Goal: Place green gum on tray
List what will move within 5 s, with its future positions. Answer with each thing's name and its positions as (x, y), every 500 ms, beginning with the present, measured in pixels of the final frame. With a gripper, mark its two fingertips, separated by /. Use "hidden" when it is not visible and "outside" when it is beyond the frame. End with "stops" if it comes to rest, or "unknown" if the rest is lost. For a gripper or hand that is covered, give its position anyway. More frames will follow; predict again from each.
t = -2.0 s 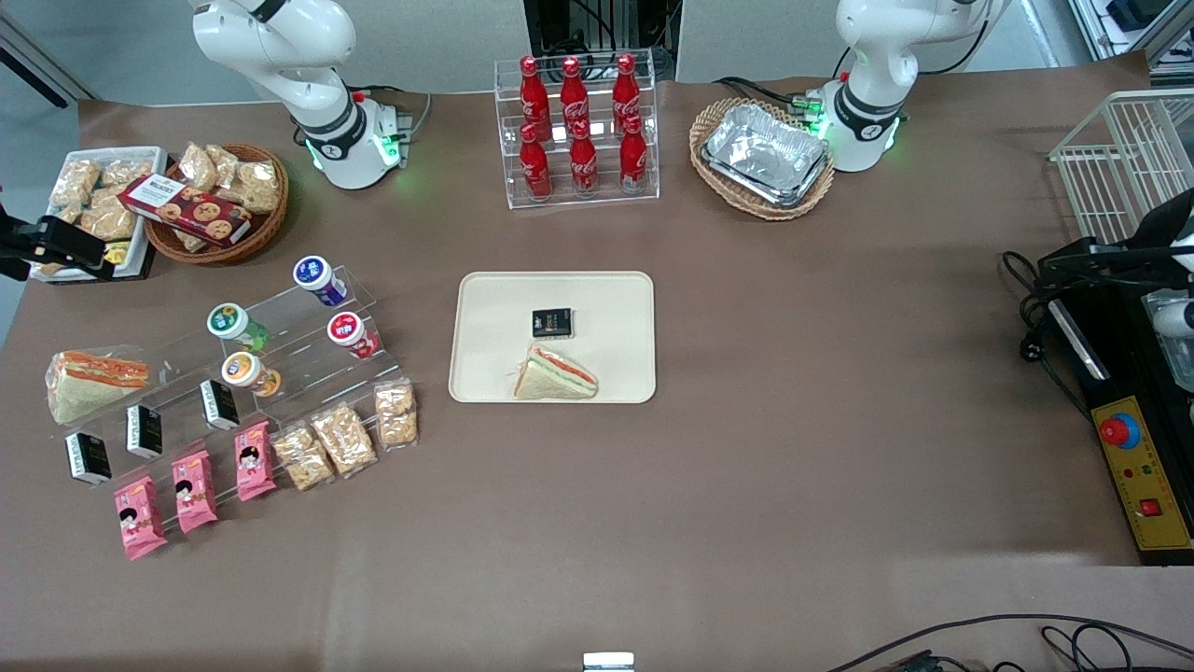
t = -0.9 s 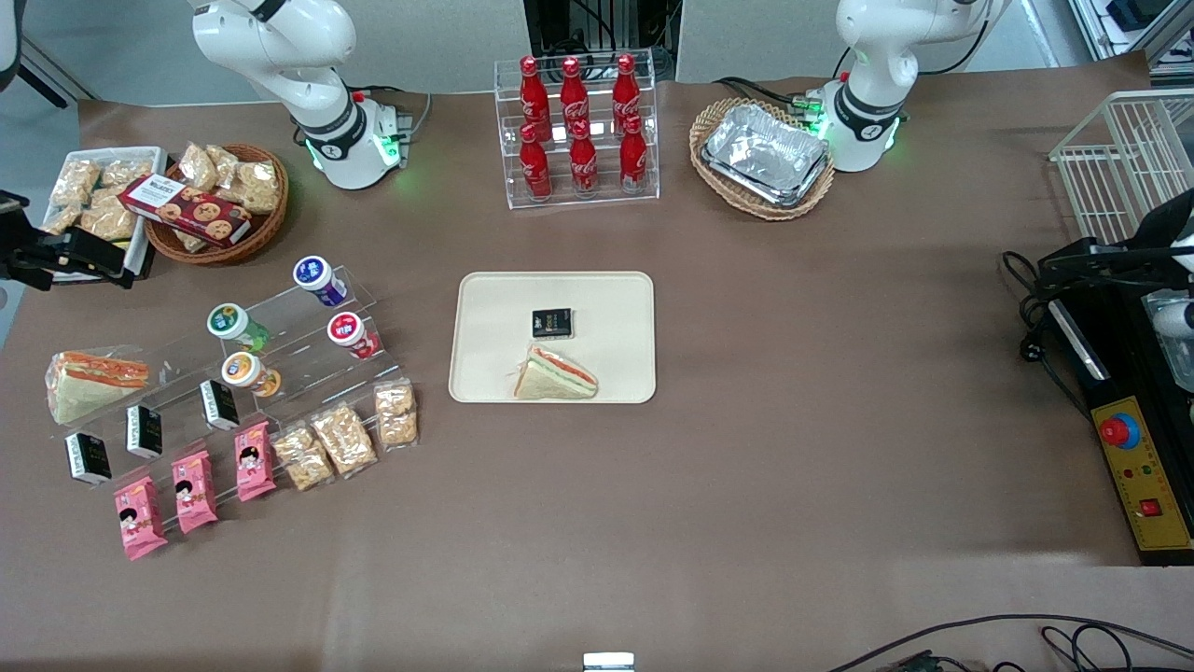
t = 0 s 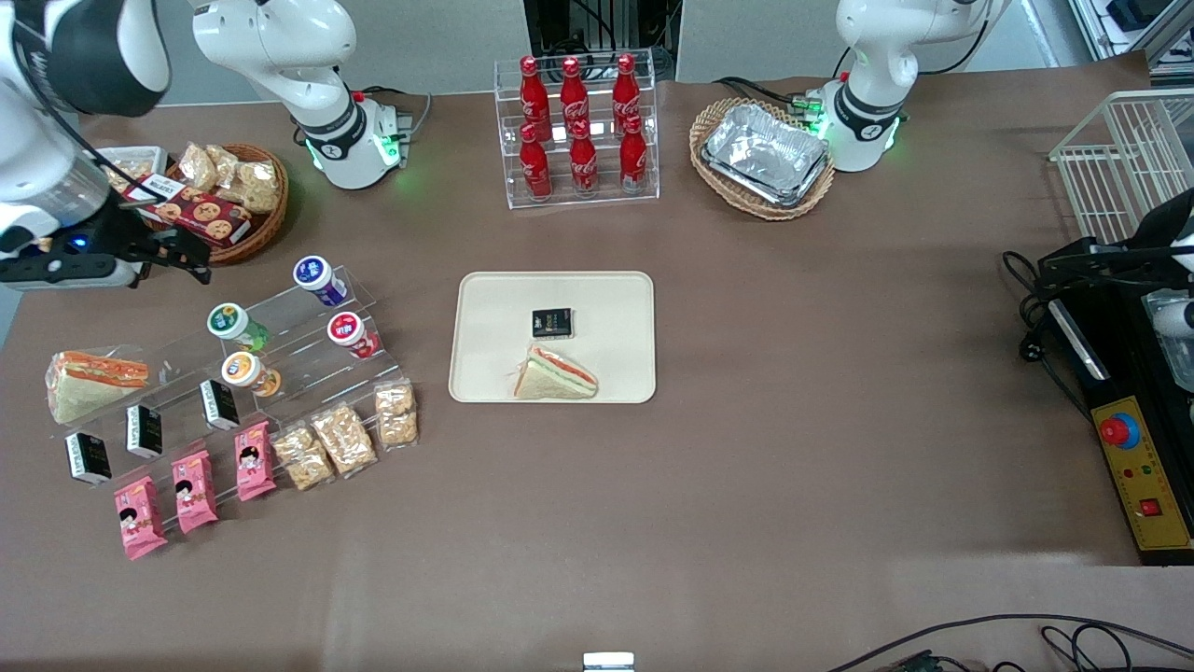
green gum bottle with white lid: (237, 327) (237, 327) (237, 327) (237, 327) (236, 327) (235, 327) (233, 327) (232, 328) (222, 320) (188, 284) (212, 251)
gripper: (142, 284)/(207, 280) (179, 299)/(239, 295) (185, 307)/(241, 304) (197, 310)/(251, 307) (202, 321)/(256, 318) (202, 321)/(253, 319) (213, 324)/(251, 323) (217, 325)/(249, 324) (212, 320)/(244, 319) (167, 278)/(202, 277) (180, 236)/(219, 235)

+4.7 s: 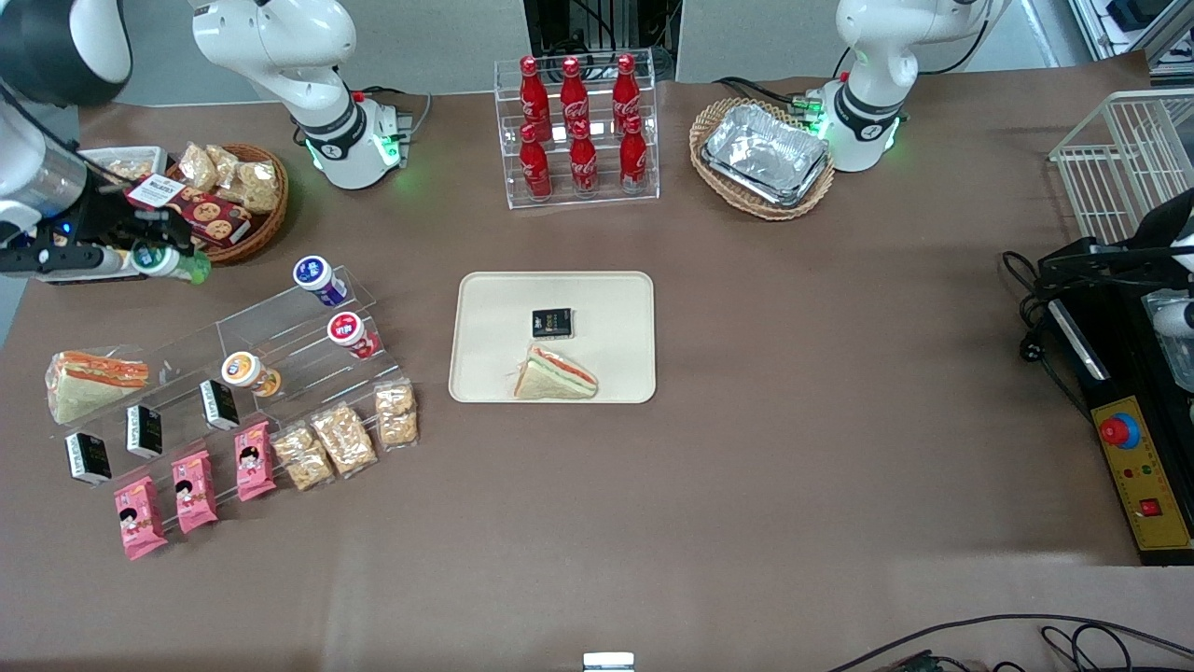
green gum bottle with white lid: (170, 263) (249, 241) (339, 241) (395, 270) (438, 290) (464, 306) (472, 317) stops
gripper: (154, 253)/(191, 251) (238, 227)/(276, 230) (324, 226)/(360, 233) (385, 262)/(415, 273) (437, 275)/(464, 289) (459, 295)/(483, 308) (462, 309)/(486, 322) (469, 309)/(492, 322) (472, 304)/(495, 317) stops

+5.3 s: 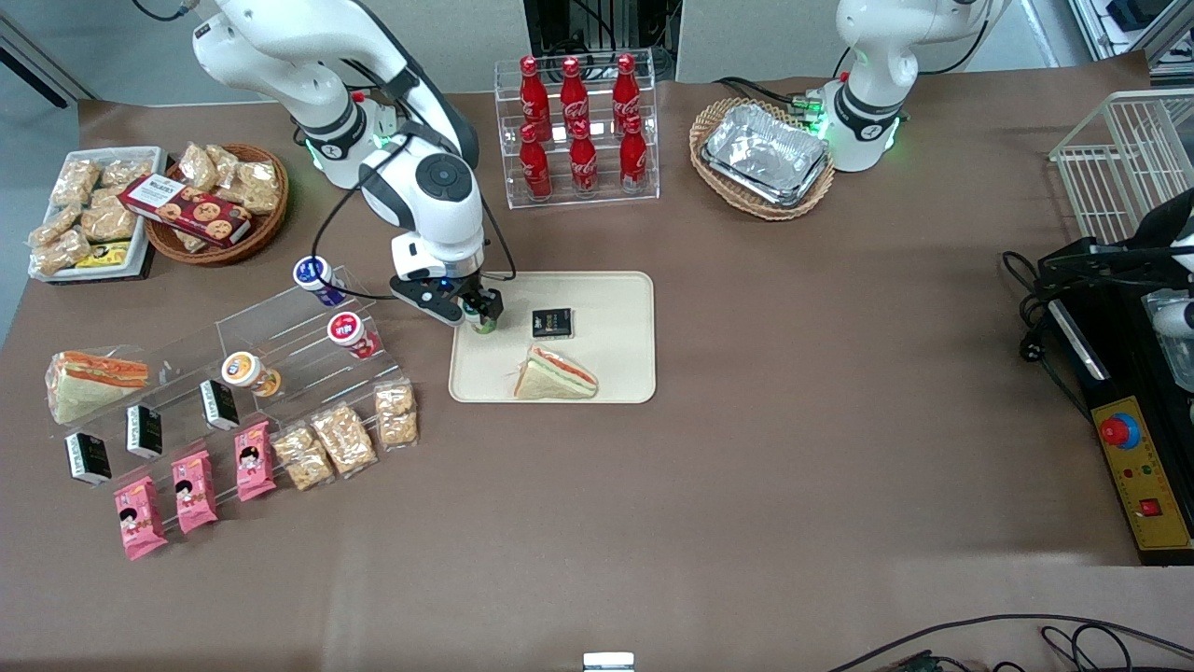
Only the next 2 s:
gripper: (443, 299)/(485, 321) (432, 251)/(484, 272) (350, 211)/(418, 223) (216, 250)/(290, 246) (109, 282)/(187, 276)

